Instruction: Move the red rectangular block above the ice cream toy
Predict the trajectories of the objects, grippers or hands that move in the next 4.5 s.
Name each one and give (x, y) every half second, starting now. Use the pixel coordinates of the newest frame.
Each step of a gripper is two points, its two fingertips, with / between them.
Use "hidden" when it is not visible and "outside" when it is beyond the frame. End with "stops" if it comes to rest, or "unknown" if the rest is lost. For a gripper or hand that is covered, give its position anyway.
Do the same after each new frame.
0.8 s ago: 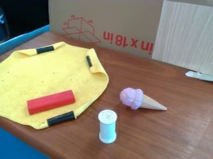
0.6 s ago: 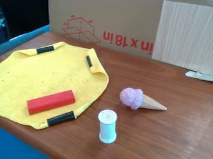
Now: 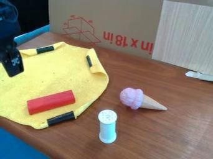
red rectangular block: (51, 102) (51, 102) (51, 102) (51, 102) (52, 103) (51, 96) (59, 86) (79, 75) (102, 72) (123, 76)
black robot gripper: (17, 74)/(1, 60) (27, 91)/(12, 76) (38, 103)/(24, 87) (46, 110)/(34, 94) (50, 114)/(42, 102) (50, 105)/(41, 93) (58, 95)/(48, 84) (80, 83)/(69, 73) (105, 78)/(92, 69) (128, 80)/(114, 72)

